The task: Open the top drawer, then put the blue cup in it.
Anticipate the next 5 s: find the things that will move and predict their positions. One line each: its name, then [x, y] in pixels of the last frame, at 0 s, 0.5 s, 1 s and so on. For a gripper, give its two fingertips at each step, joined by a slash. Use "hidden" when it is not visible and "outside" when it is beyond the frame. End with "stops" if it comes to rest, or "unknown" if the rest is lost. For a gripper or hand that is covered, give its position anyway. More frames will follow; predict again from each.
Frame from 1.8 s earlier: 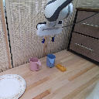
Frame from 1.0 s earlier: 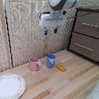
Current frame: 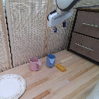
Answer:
gripper: [64, 27]/[56, 31] [66, 25]/[59, 31] [68, 24]/[62, 31] [70, 24]/[64, 32] [72, 22]/[68, 31] [80, 22]/[75, 31] [85, 22]/[81, 31] [89, 20]/[85, 30] [91, 21]/[88, 31] [92, 21]/[89, 30] [96, 20]/[92, 30]

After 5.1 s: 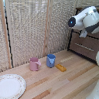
brown fabric drawer with metal handle: [88, 24] [88, 24] [86, 25] [84, 26] [84, 27] stops
gripper: [96, 21]/[92, 30] [94, 23]/[93, 27] [89, 26]/[89, 27] [84, 29]/[84, 30] [83, 26]/[82, 30] [80, 25]/[75, 34] [77, 30]/[72, 39] [77, 35]/[71, 43] [77, 36]/[69, 43] [75, 37]/[67, 44] [71, 39]/[63, 45]

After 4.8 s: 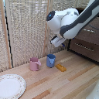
blue cup: [51, 61] [51, 61] [51, 61] [51, 61] [51, 61] [51, 61] [50, 60] [49, 60] [49, 59] [48, 55] [48, 46]
gripper: [73, 39]/[65, 45] [66, 40]/[59, 45] [61, 43]/[54, 48] [58, 47]/[51, 51] [59, 49]/[52, 54] [60, 53]/[53, 57] [56, 57]/[49, 60] [56, 57]/[50, 60] [54, 58]/[51, 59] [52, 54]/[51, 54] [52, 44]/[51, 44]

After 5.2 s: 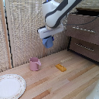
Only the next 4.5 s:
blue cup: [48, 41] [51, 31] [54, 20] [61, 12] [68, 4] [75, 0] [83, 0] [91, 1] [92, 4] [93, 7]
gripper: [53, 40]/[52, 40] [57, 29]/[56, 29] [60, 19]/[60, 19] [65, 8]/[65, 8] outside outside outside outside outside outside

